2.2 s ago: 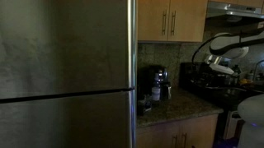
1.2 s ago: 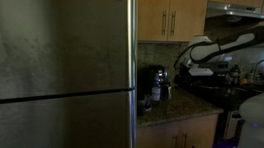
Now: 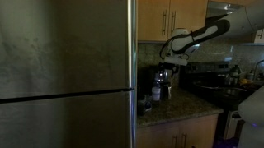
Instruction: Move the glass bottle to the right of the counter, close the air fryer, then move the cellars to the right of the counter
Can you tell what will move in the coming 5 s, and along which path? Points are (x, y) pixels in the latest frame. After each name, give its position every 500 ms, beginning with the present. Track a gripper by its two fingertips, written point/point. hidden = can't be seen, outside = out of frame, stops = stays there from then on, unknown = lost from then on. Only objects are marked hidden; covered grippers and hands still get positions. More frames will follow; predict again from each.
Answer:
glass bottle with white label: (156, 90) (156, 90) (156, 90) (156, 90) (157, 89) (163, 89) (174, 88) (185, 88) (191, 87) (191, 86) (187, 84)
gripper: (171, 77)/(160, 75) (168, 78)/(157, 76) (162, 78)/(153, 76) (159, 78)/(152, 77) (158, 78)/(156, 77) (165, 77)/(163, 77) (176, 77)/(174, 77) (188, 77)/(186, 76) (196, 76)/(194, 76) (196, 76)/(194, 75) (190, 74)/(189, 73)

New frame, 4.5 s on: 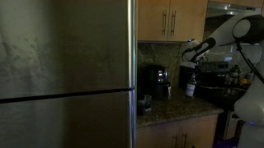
glass bottle with white label: (191, 86) (187, 84) (183, 83) (179, 82) (179, 81) (179, 81) (180, 80) (181, 80) (184, 80) (187, 81) (189, 81)
gripper: (196, 76)/(194, 75) (190, 74)/(189, 73) (190, 74)/(188, 73) (184, 73)/(183, 72) (185, 72)/(184, 71) (187, 71)/(185, 70) (187, 71)/(186, 71) (186, 71)/(185, 70) (193, 70)/(192, 70) stops

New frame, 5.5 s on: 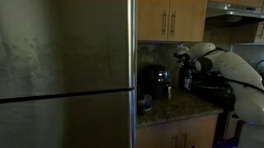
gripper: (194, 72)/(191, 70) (193, 70)/(189, 68) (187, 71)/(182, 68) (185, 75)/(179, 73) (190, 79)/(182, 78) (196, 86)/(187, 87) (194, 92)/(185, 93) (185, 94)/(177, 93) (183, 94)/(175, 93) (181, 93)/(173, 91) (180, 93)/(172, 91)

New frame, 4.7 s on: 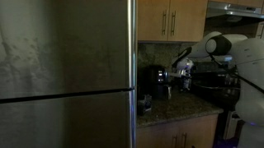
gripper: (180, 93)/(172, 91) (179, 93)/(172, 91) (178, 94)/(170, 91) (169, 96)/(162, 92) (171, 95)/(164, 91) (182, 90)/(174, 87) (198, 79)/(187, 78) (201, 75)/(189, 74) (187, 78)/(176, 79) (183, 79)/(172, 79) (172, 83)/(162, 84)

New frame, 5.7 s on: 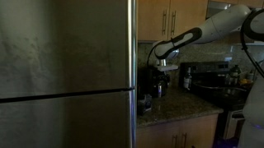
white and blue salt box: (146, 103) (146, 103) (146, 103) (146, 103) (147, 103) (148, 102) (165, 99) (184, 96) (185, 94) (187, 91) (189, 89)
gripper: (166, 88)/(156, 90) (159, 89)/(149, 90) (156, 92)/(146, 92) (150, 92)/(141, 92) (149, 94)/(142, 94) (151, 94)/(145, 94) (168, 89)/(162, 90) (187, 88)/(180, 88) (192, 87)/(186, 86) (193, 84)/(188, 83) (193, 84)/(189, 82)

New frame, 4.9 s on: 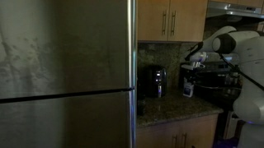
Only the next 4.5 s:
gripper: (192, 84)/(188, 83) (193, 85)/(190, 83) (195, 86)/(193, 84) (196, 86)/(193, 83) (196, 78)/(192, 74) (199, 78)/(191, 74) (193, 80)/(183, 77) (185, 81)/(175, 77) (171, 85)/(160, 82) (167, 86)/(156, 82)

